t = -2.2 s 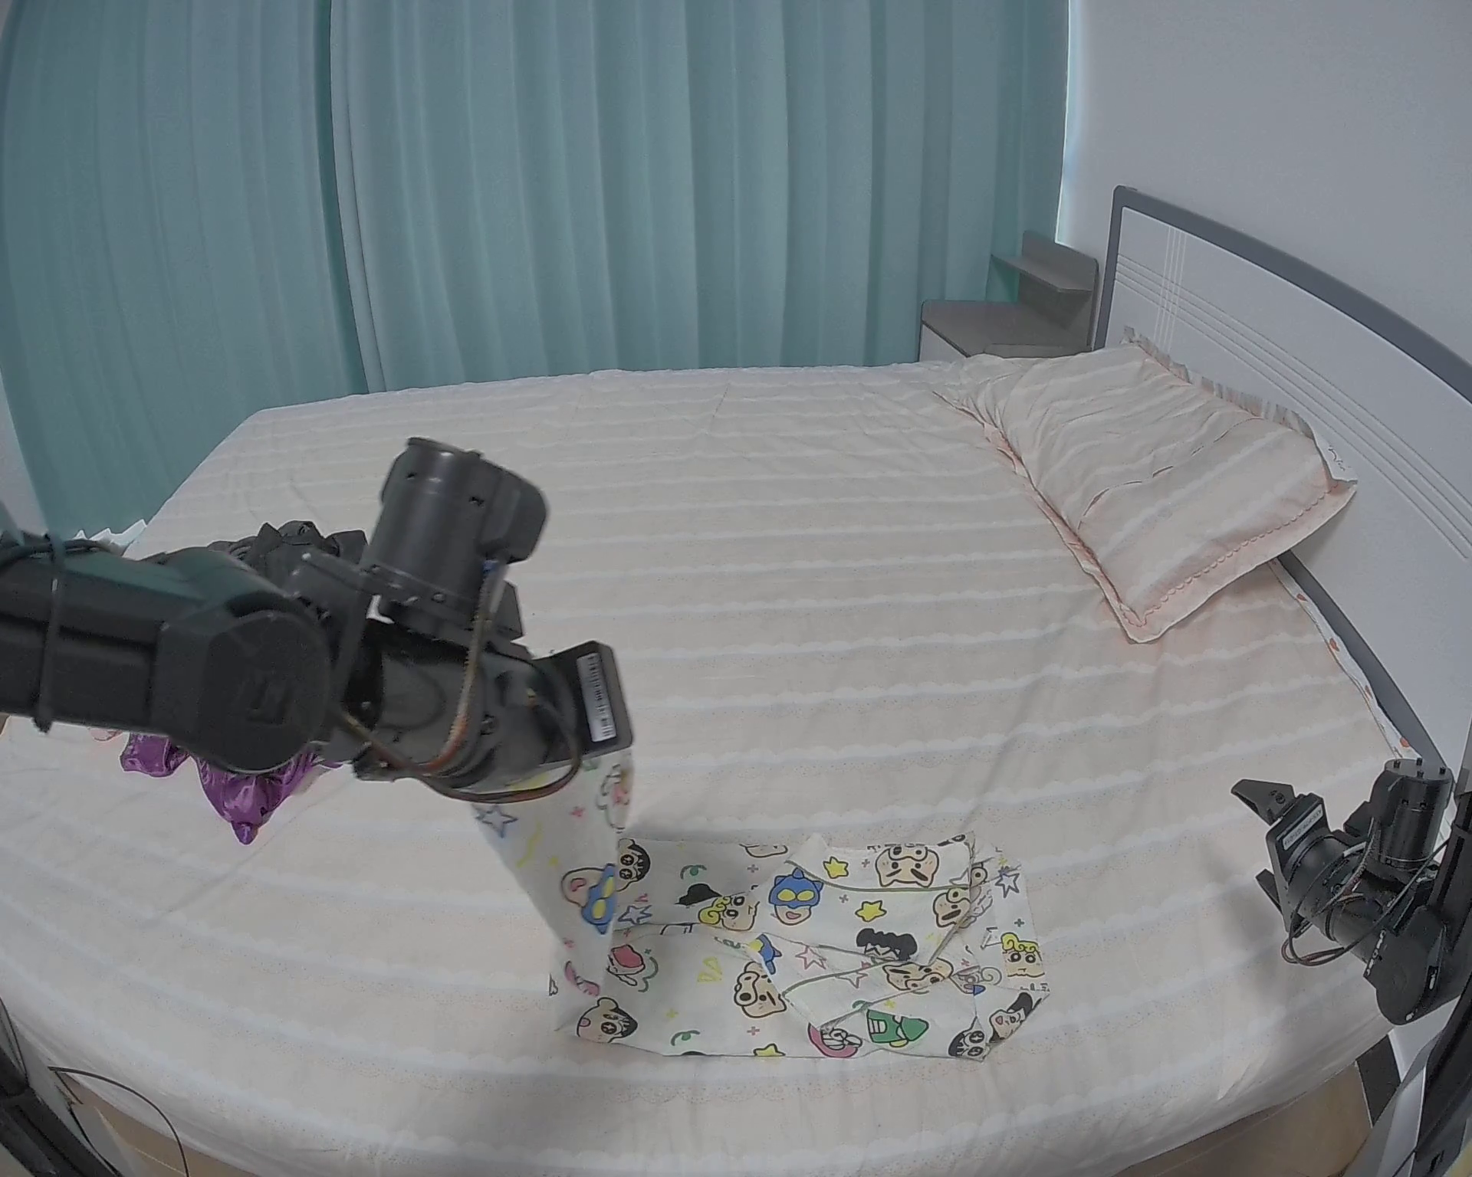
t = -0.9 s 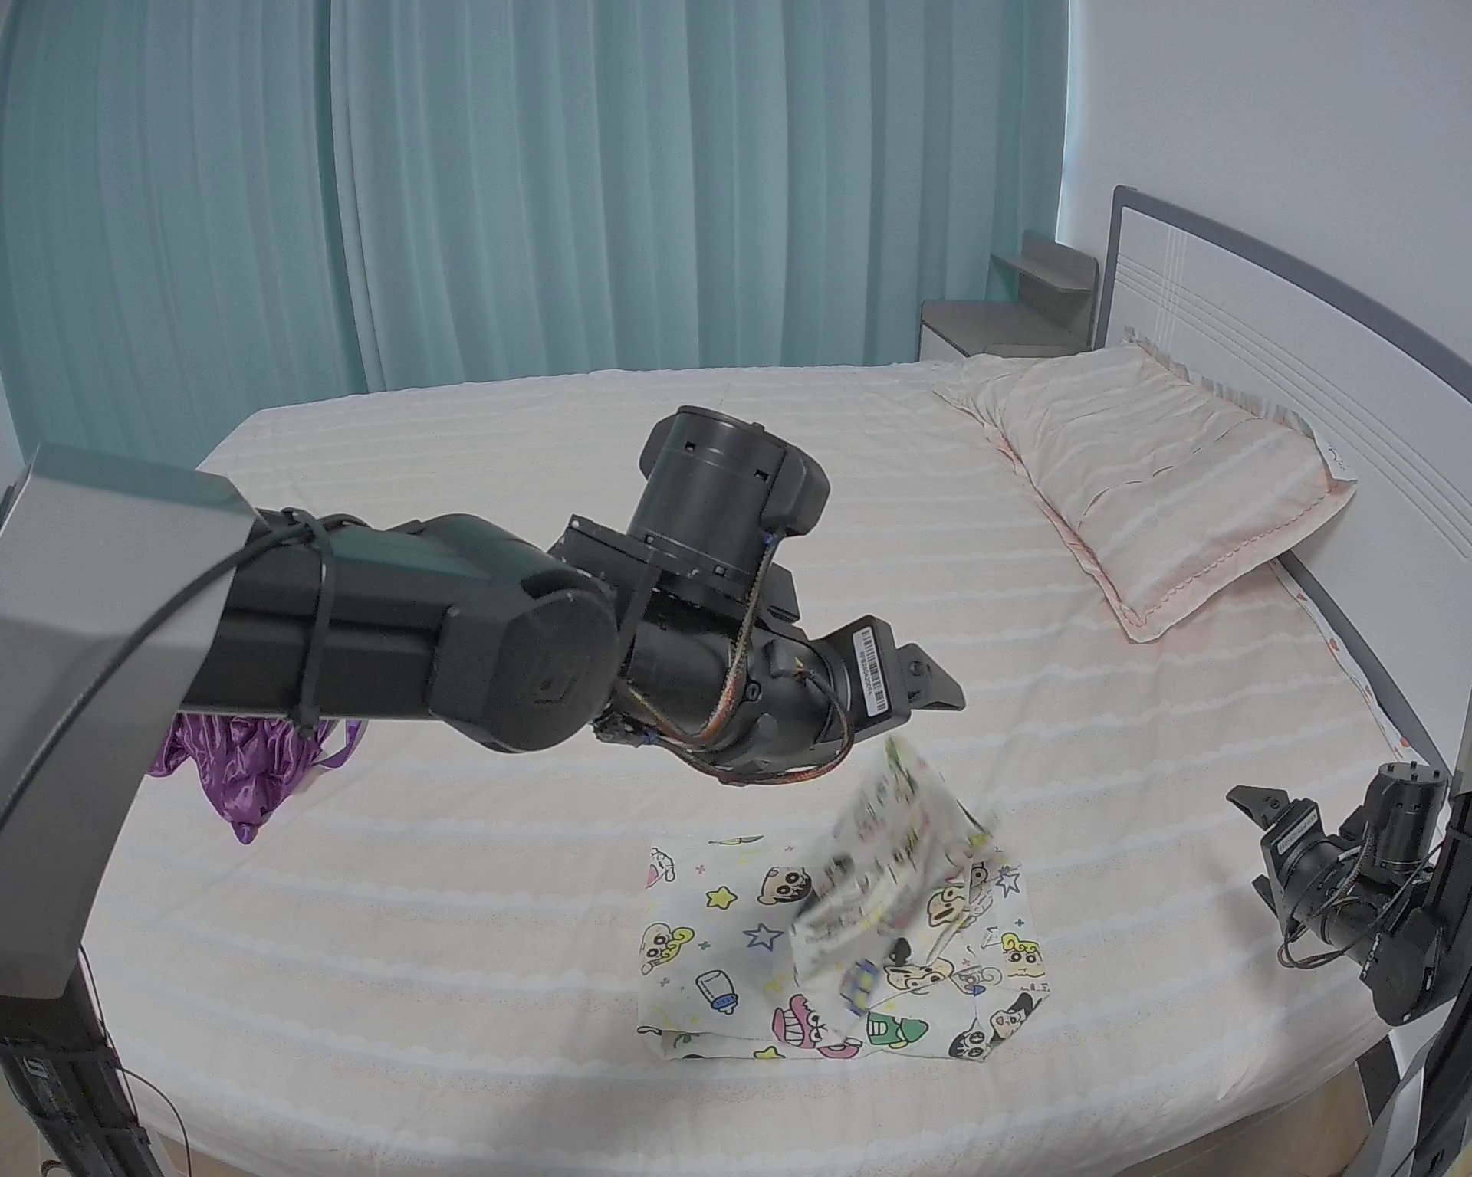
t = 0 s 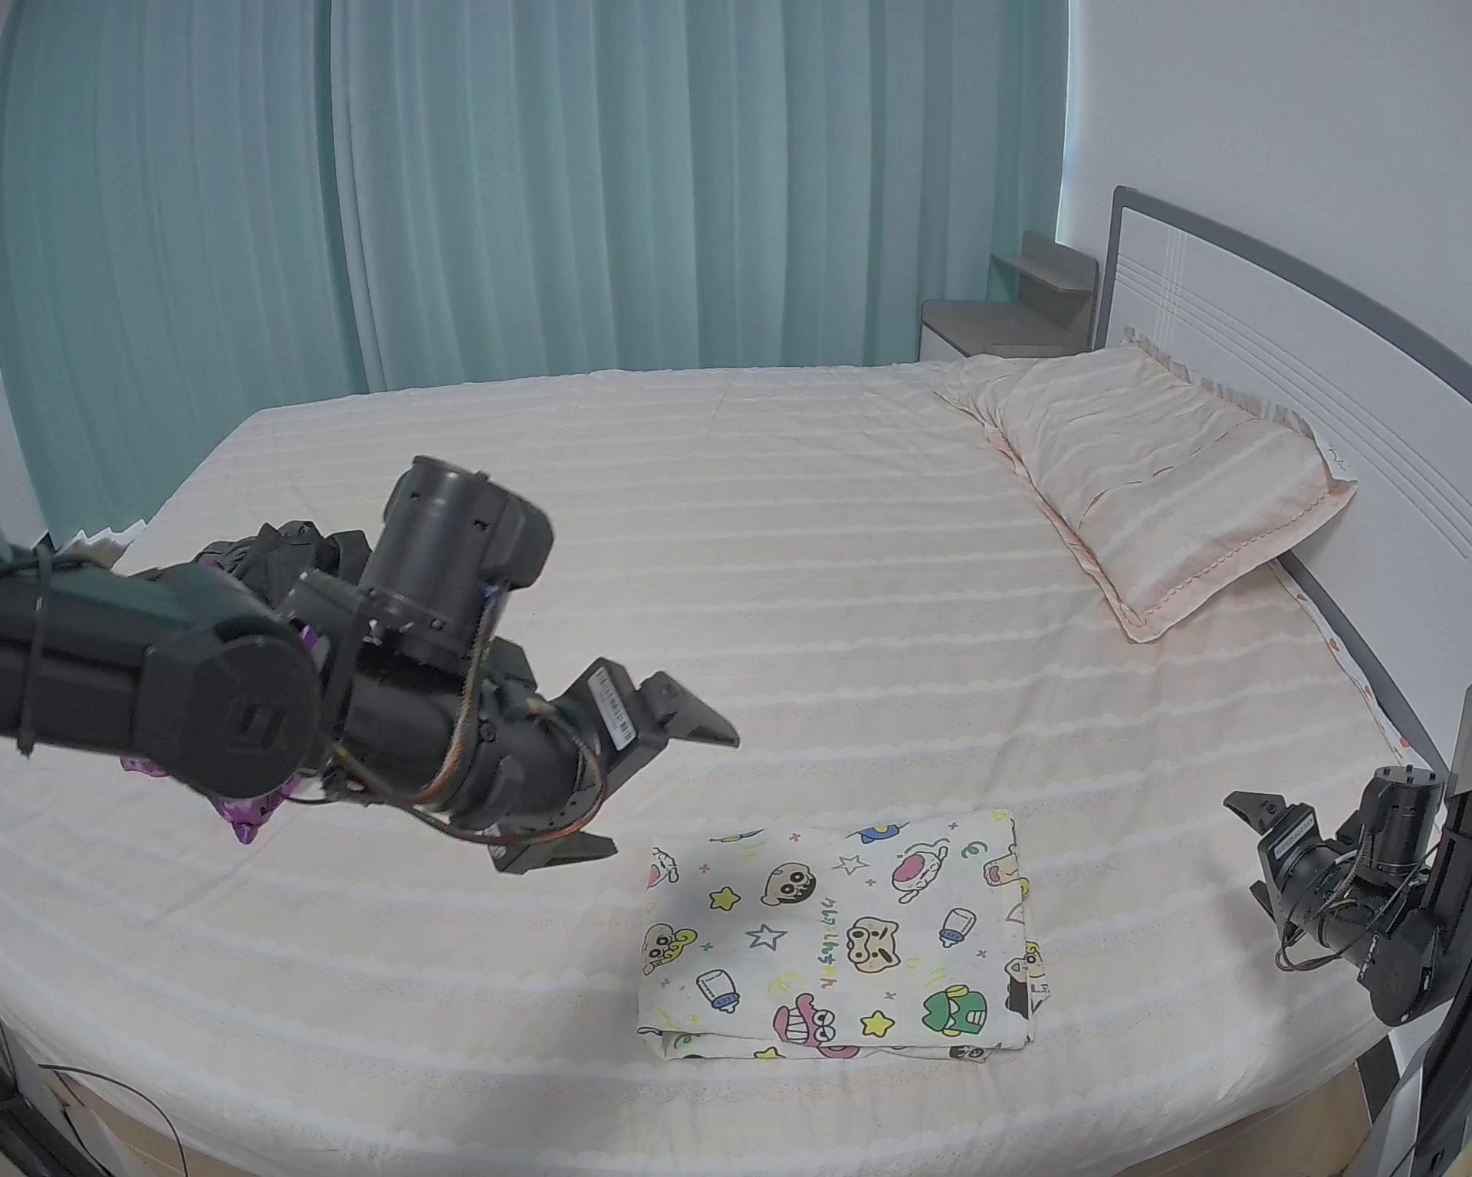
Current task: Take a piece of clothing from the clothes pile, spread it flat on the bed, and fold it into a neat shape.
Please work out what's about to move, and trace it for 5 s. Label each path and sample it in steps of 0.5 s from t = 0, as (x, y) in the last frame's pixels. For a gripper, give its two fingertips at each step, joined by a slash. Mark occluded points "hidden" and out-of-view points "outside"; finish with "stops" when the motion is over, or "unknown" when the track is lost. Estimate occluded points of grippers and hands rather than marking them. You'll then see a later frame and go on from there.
white cartoon-print shirt: (837, 940) (837, 940) (835, 920) (833, 900) (844, 893) (877, 895) (901, 900) (909, 900) stops
robot's left gripper: (613, 842)/(729, 743) (549, 926)/(651, 810) (529, 930)/(620, 811) (531, 946)/(620, 827) (544, 922)/(623, 795) (548, 930)/(628, 805) stops
robot's right gripper: (1232, 802)/(1257, 885) (1219, 805)/(1246, 887) (1147, 799)/(1185, 872) (1095, 850)/(1139, 916) (1068, 874)/(1117, 935) (1047, 921)/(1111, 962) (1033, 942)/(1102, 976) (1077, 959)/(1079, 960) (1101, 967)/(1104, 969) (1077, 927)/(1151, 959) (1106, 795)/(1169, 839)

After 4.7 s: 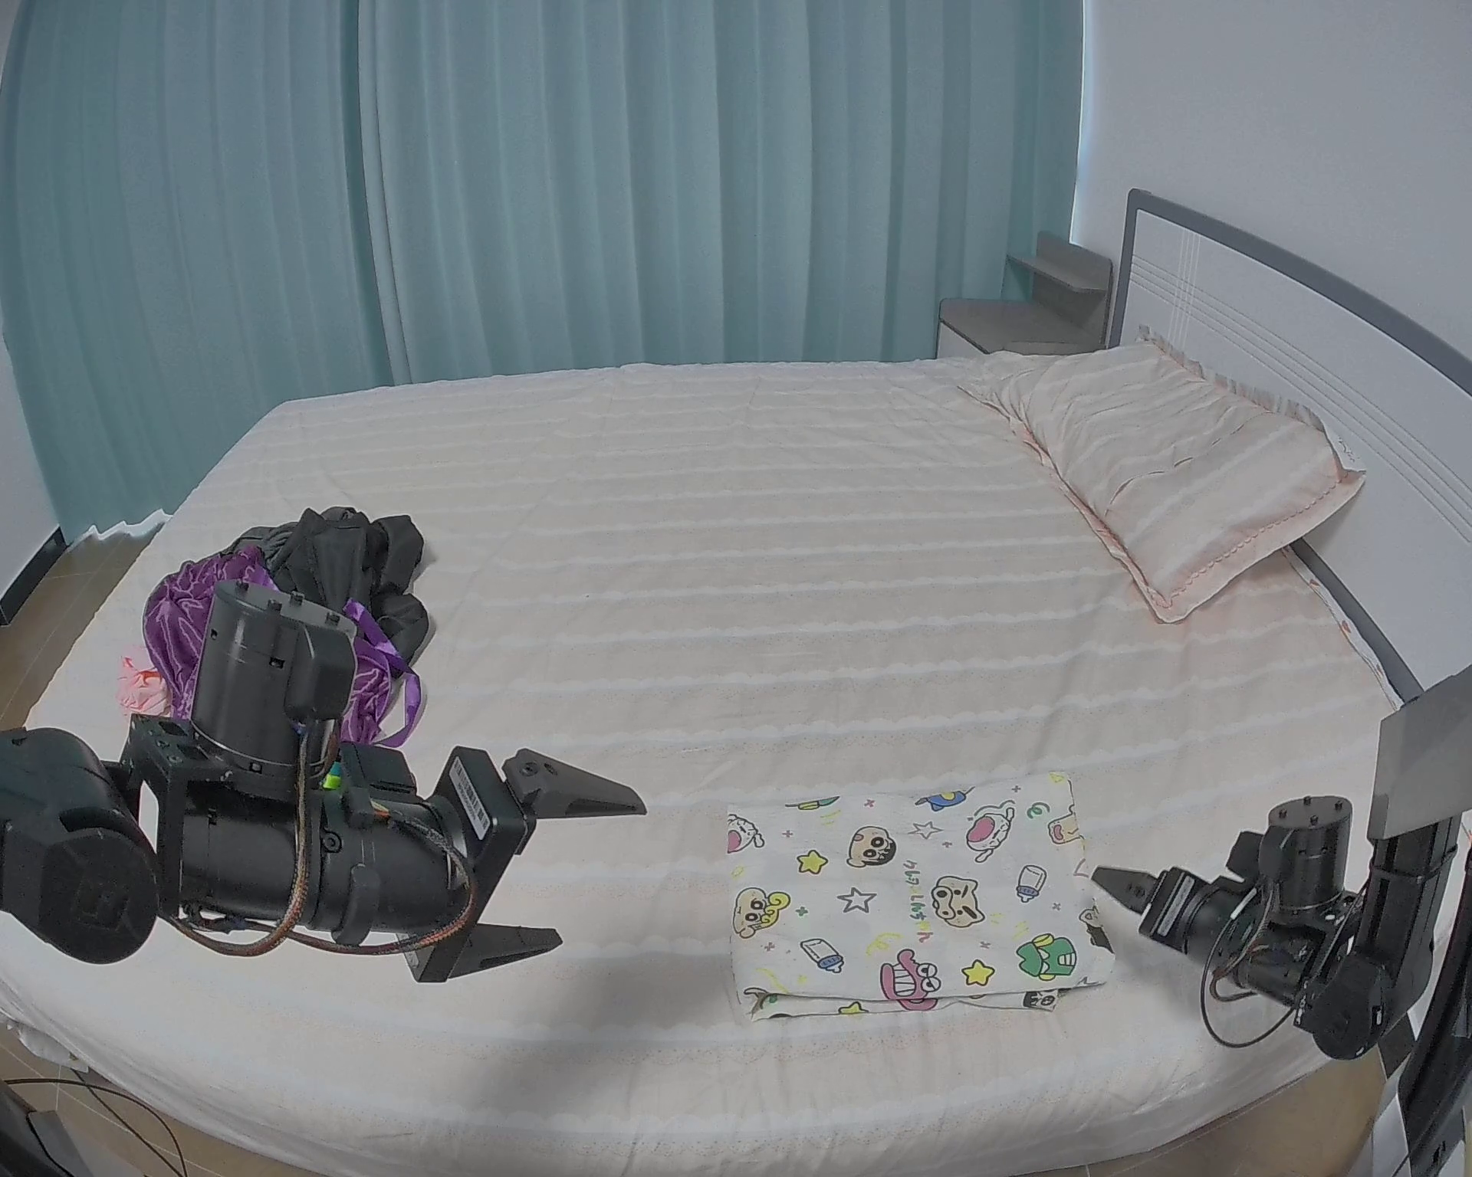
robot's left gripper: (558, 934)/(638, 808) (558, 934)/(638, 808) (558, 939)/(638, 815) (558, 941)/(639, 817) (558, 941)/(639, 817) (560, 944)/(643, 824) (638, 914)/(736, 844) (698, 910)/(801, 877) (718, 910)/(820, 886) (767, 909)/(776, 907) (683, 932)/(758, 895)
robot's right gripper: (1101, 873)/(1170, 909) (1080, 770)/(1144, 815) (1011, 762)/(1077, 801) (1036, 790)/(1056, 801) (1075, 784)/(1078, 786) (1060, 771)/(1121, 810) (1074, 831)/(1136, 869) (1043, 870)/(1101, 901) (1005, 884)/(1066, 911) (1016, 896)/(1021, 898) (1006, 888)/(1055, 908)

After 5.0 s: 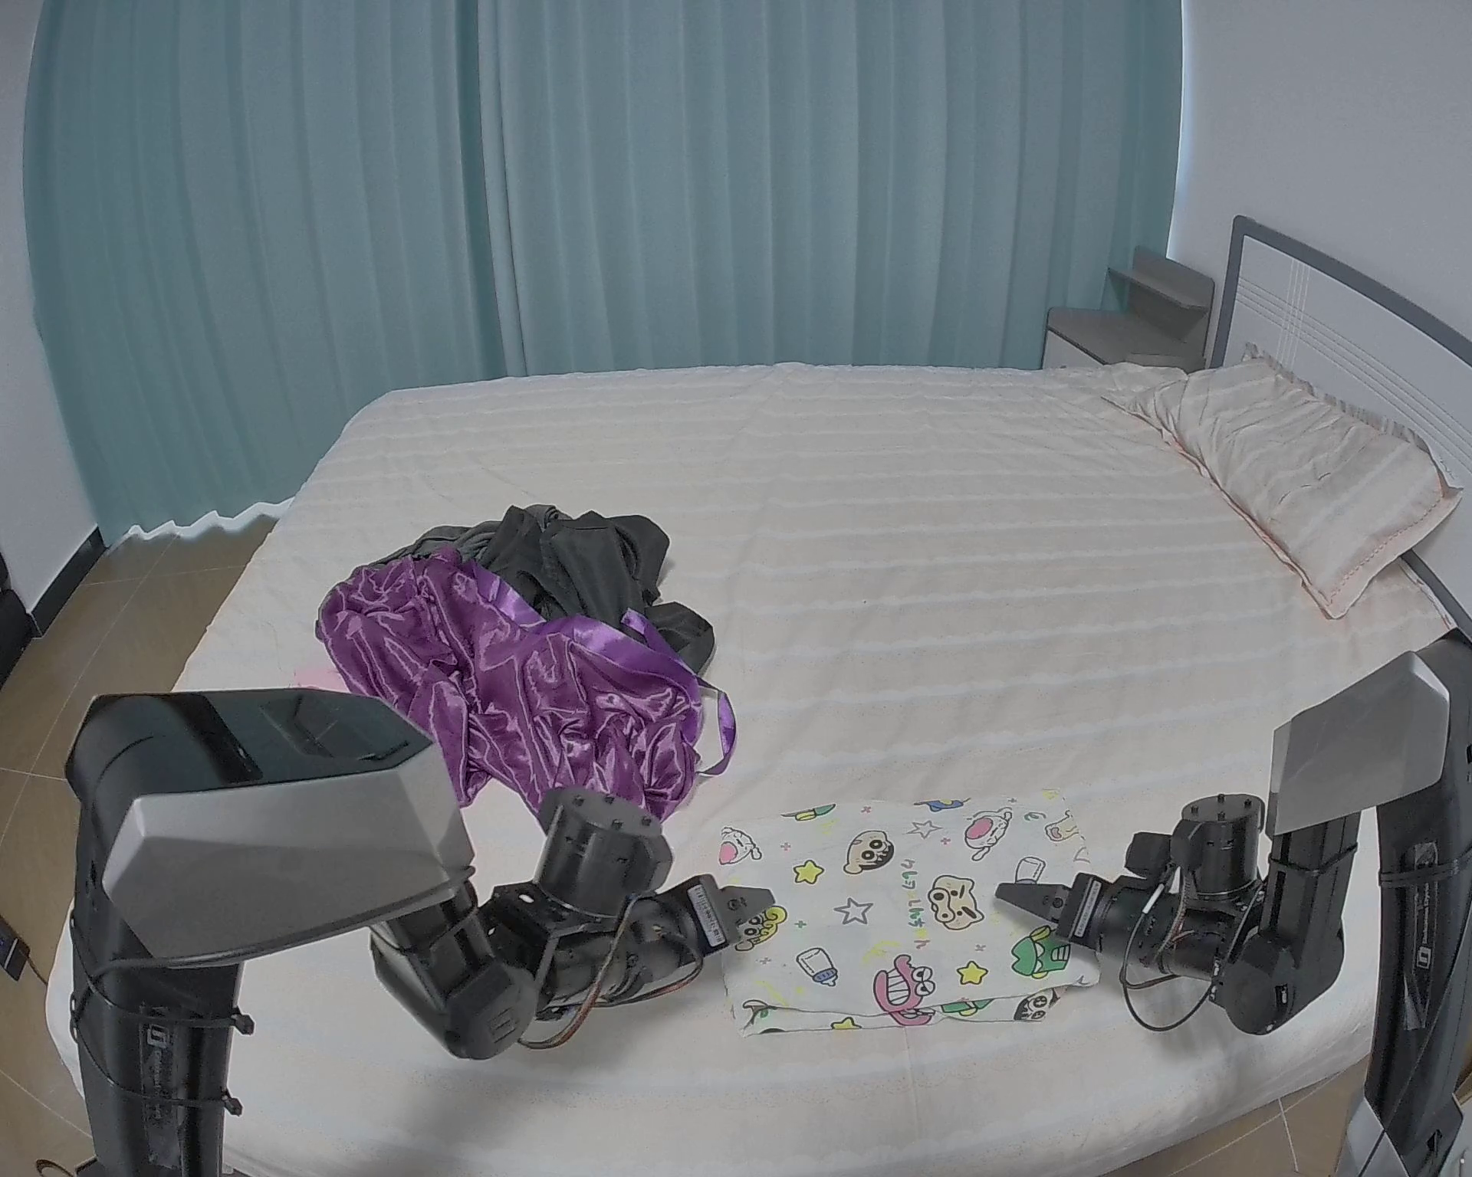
robot's left gripper: (683, 932)/(758, 895) (641, 963)/(730, 911) (639, 958)/(727, 905) (639, 958)/(727, 905) (640, 957)/(727, 904) (641, 955)/(728, 902) (642, 953)/(729, 900) (641, 953)/(729, 900) (632, 933)/(718, 877) (504, 771)/(593, 700) (248, 667)/(330, 573)
robot's right gripper: (1006, 888)/(1055, 908) (1038, 909)/(1099, 930) (1061, 963)/(1089, 968) (1091, 1005)/(1094, 1005) (1067, 958)/(1135, 955) (1049, 786)/(1112, 818) (1035, 804)/(1068, 823) (1074, 800)/(1078, 802) (1061, 768)/(1122, 808) (1161, 685)/(1221, 735) (1313, 690)/(1357, 742)

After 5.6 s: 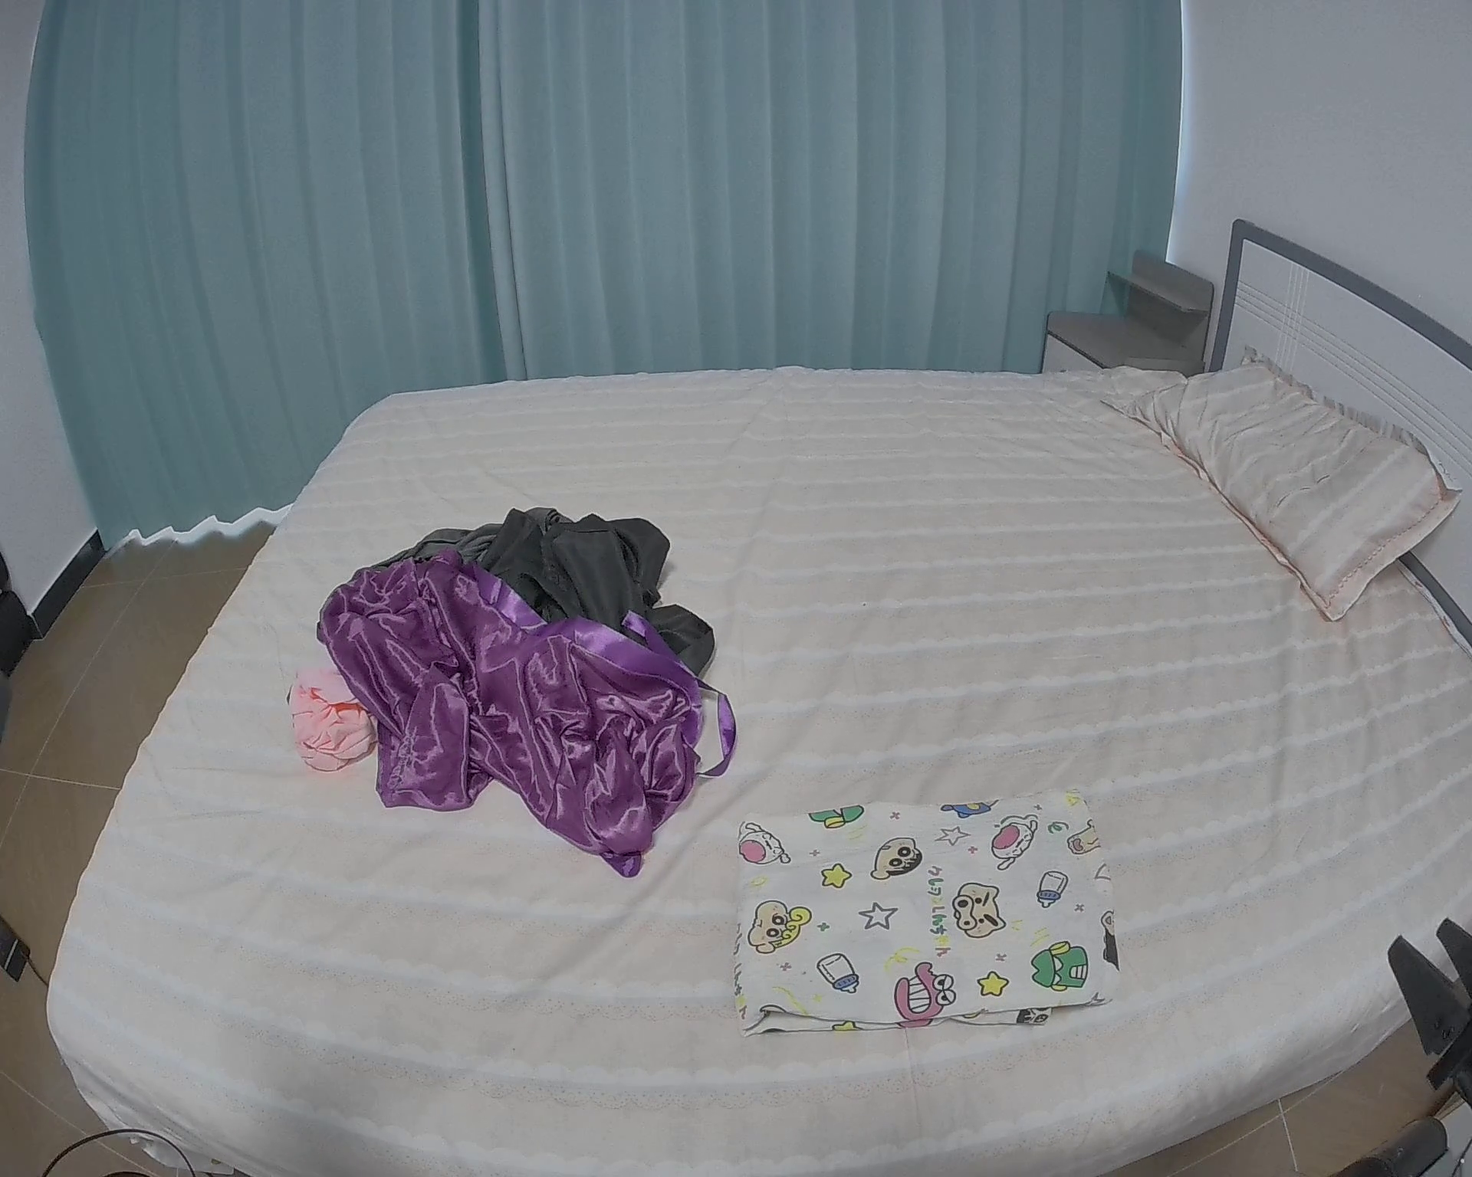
robot's left gripper: outside/(7, 687) outside outside outside/(71, 934) (95, 975)/(201, 1043) (131, 993)/(237, 1088) (81, 972)/(183, 1046) (35, 964)/(129, 999) (65, 979)/(166, 1030) stops
robot's right gripper: (1396, 939)/(1442, 924) (1417, 960)/outside (1398, 970)/outside (1393, 971)/outside (1366, 998)/(1450, 939) (1367, 997)/(1451, 947) (1374, 990)/(1455, 941) stops

